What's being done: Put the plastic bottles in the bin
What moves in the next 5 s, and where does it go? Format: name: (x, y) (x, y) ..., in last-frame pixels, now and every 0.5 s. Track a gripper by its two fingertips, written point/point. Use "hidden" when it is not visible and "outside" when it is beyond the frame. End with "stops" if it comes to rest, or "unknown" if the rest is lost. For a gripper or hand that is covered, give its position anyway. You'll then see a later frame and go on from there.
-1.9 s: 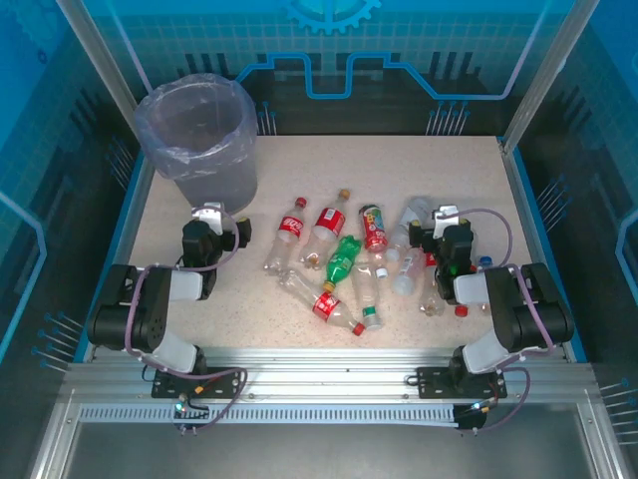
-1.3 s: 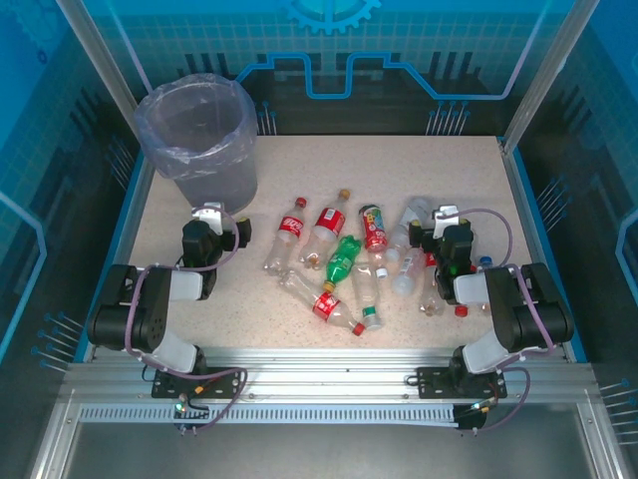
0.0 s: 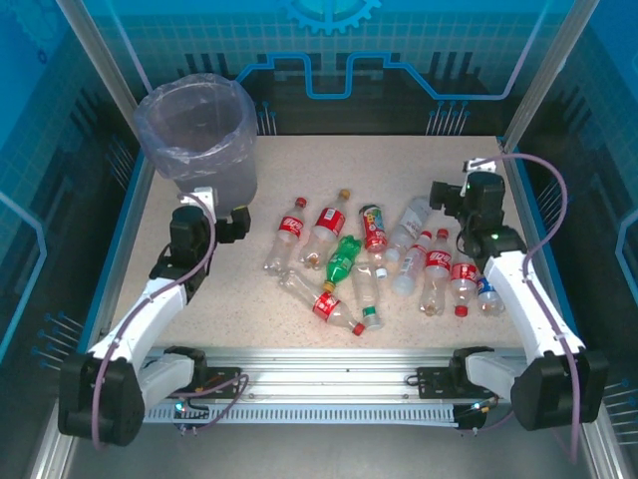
clear bottle with blue Pepsi label: (488, 286) (488, 286) (488, 286) (490, 289) (500, 282) (429, 238) (379, 231) (368, 233) (367, 233) (288, 157) (208, 81)
robot's left gripper: (206, 211)/(241, 209) (246, 218)/(278, 214) (260, 212)/(291, 209) (260, 212)/(291, 208) (262, 211)/(292, 206) (309, 220)/(329, 217) (340, 242)/(358, 245) (359, 242)/(375, 246) (360, 239)/(372, 242) (337, 214)/(349, 216) (208, 92)/(222, 88)
robot's right gripper: (443, 186)/(482, 192) (488, 250)/(523, 267) (487, 266)/(514, 283) (481, 271)/(504, 289) (494, 262)/(511, 277) (419, 213)/(436, 222) (370, 205)/(381, 216) (359, 208)/(368, 220) (356, 207)/(366, 221) (395, 190)/(410, 209) (397, 226)/(418, 242)

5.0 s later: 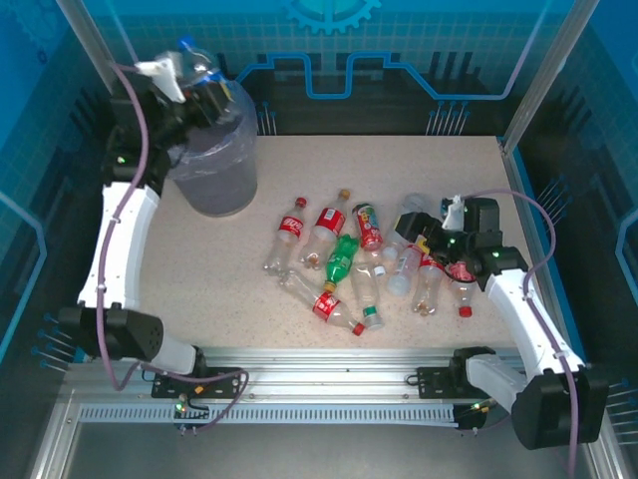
clear bottle with blue Pepsi label: (208, 81) (188, 89) (195, 116) hidden hidden hidden hidden hidden hidden hidden hidden
clear cola bottle with red label: (462, 271) (462, 271) (462, 271) (462, 271) (462, 271) (462, 271) (462, 272) (466, 265) (407, 235) (378, 236) (350, 237)
robot's left gripper: (210, 93)/(224, 89) (189, 105)/(203, 101) (202, 139)/(214, 136) (201, 149)/(222, 145) (191, 136)/(221, 133) (179, 122)/(217, 119) (261, 210)/(289, 207) (287, 232)/(310, 224) (313, 222)/(330, 215) (339, 226)/(354, 220) (347, 223)/(355, 219)
robot's right gripper: (396, 226)/(417, 242) (404, 240)/(430, 254) (408, 244)/(436, 257) (412, 247)/(441, 260) (429, 243)/(464, 255) (455, 252)/(484, 265) (450, 271)/(475, 283) (455, 266)/(474, 275) (395, 239)/(410, 239) (341, 251)/(351, 248) (335, 247)/(346, 244)

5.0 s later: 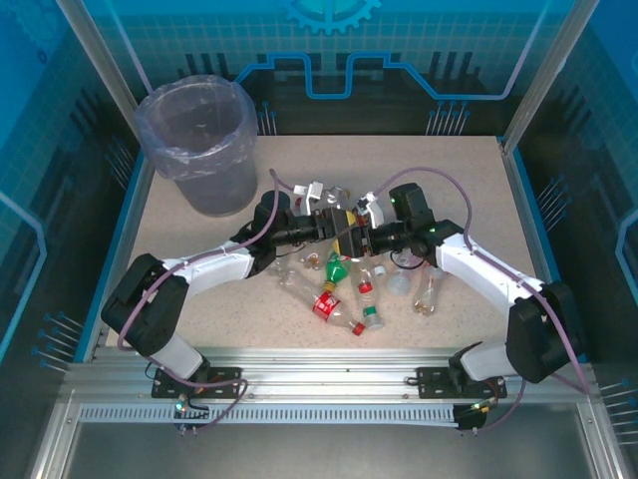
clear cola bottle with red label: (350, 237) (347, 222) (313, 166) (216, 100) (170, 83) hidden hidden hidden hidden hidden hidden
robot's left gripper: (347, 223)/(355, 219) (347, 216)/(354, 213) (312, 149)/(321, 147) (186, 83)/(193, 76) (160, 82)/(170, 74) (203, 114)/(216, 111) (212, 138)/(224, 137) (208, 140)/(230, 138) (205, 139)/(232, 137) (183, 115)/(219, 114) (186, 121)/(225, 121)
robot's right gripper: (335, 247)/(347, 244) (360, 242)/(382, 235) (383, 235)/(409, 235) (392, 243)/(422, 245) (396, 244)/(425, 246) (398, 243)/(427, 246) (398, 243)/(428, 247) (400, 244)/(430, 247) (402, 243)/(433, 248) (425, 249)/(460, 258) (424, 281)/(454, 293)

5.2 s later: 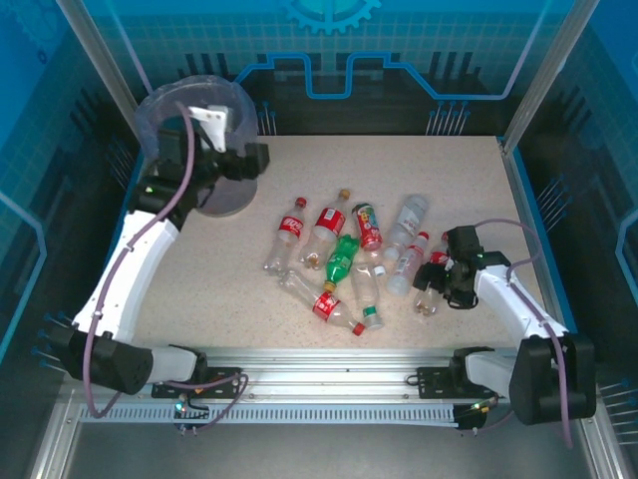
clear cola bottle with red label: (434, 274) (432, 263) (430, 252) (400, 243) (352, 236) (343, 234) (345, 210) (277, 126) (241, 107) (217, 108) (199, 112)
robot's left gripper: (226, 144)/(263, 148) (276, 223)/(306, 223) (285, 226)/(312, 221) (314, 214)/(330, 204) (337, 222)/(348, 215) (340, 220)/(347, 215) (341, 205)/(351, 202) (279, 110)/(292, 108) (169, 74)/(183, 65) (164, 77)/(181, 69) (195, 114)/(211, 111)
robot's right gripper: (421, 285)/(451, 298) (415, 291)/(441, 301) (425, 289)/(441, 295) (368, 263)/(382, 260) (336, 264)/(346, 260) (334, 264)/(347, 260) (359, 247)/(383, 239) (380, 246)/(409, 244) (394, 251)/(425, 251) (406, 256)/(439, 257) (409, 256)/(442, 256)

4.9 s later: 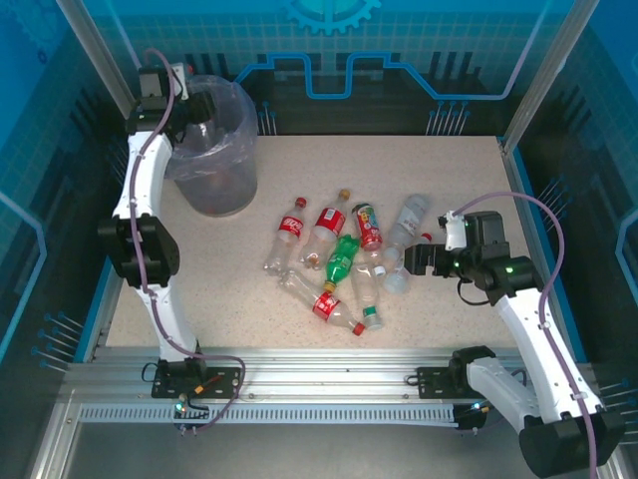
clear cola bottle with red label: (198, 109) (202, 123) (207, 137) (214, 142) (221, 145) stops
frosted bottle with red cap: (407, 263) (407, 263) (407, 263) (407, 263) (407, 263) (407, 263) (407, 263) (395, 256) (384, 249) (358, 245) (346, 241)
robot's left gripper: (190, 107)/(207, 103) (210, 127)/(226, 125) (213, 138)/(231, 136) (211, 140)/(236, 137) (203, 130)/(234, 127) (187, 112)/(222, 110) (252, 178)/(285, 181) (292, 223)/(315, 215) (318, 217)/(333, 205) (341, 230)/(354, 217) (346, 228)/(352, 222)
robot's right gripper: (409, 256)/(443, 256) (408, 256)/(442, 257) (409, 256)/(443, 257) (410, 257)/(444, 260) (415, 256)/(448, 263) (409, 268)/(429, 280) (394, 269)/(415, 280) (396, 274)/(412, 283) (404, 268)/(416, 272) (350, 266)/(360, 263) (343, 261)/(353, 258)

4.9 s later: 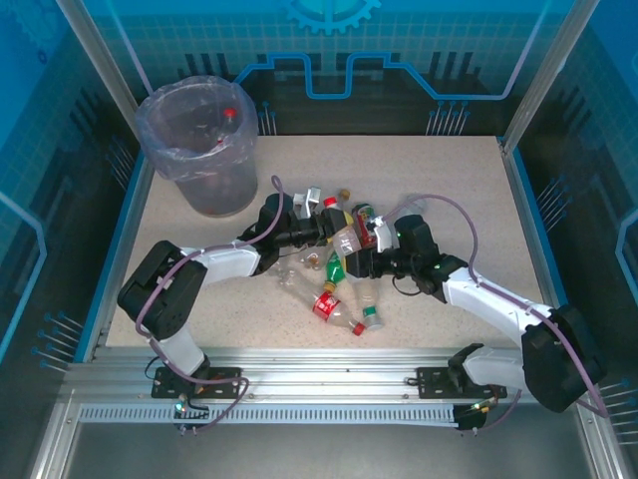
frosted bottle with red cap: (346, 241) (345, 239) (328, 191) (269, 123) (198, 101) (184, 96) (197, 116) (203, 137) (206, 148) (204, 154) (203, 161)
robot's left gripper: (346, 228)/(352, 221) (346, 230)/(352, 224) (330, 182)/(337, 178) (264, 105)/(273, 103) (165, 82)/(176, 77) (163, 69)/(173, 65) (197, 109)/(207, 108) (212, 134)/(221, 134) (213, 149)/(226, 150) (205, 154)/(235, 157) (187, 132)/(221, 138)
robot's right gripper: (343, 261)/(353, 258) (344, 268)/(367, 259) (367, 261)/(393, 256) (369, 264)/(397, 260) (366, 265)/(395, 260) (368, 264)/(398, 258) (370, 267)/(400, 261) (372, 267)/(403, 261) (372, 267)/(403, 261) stops

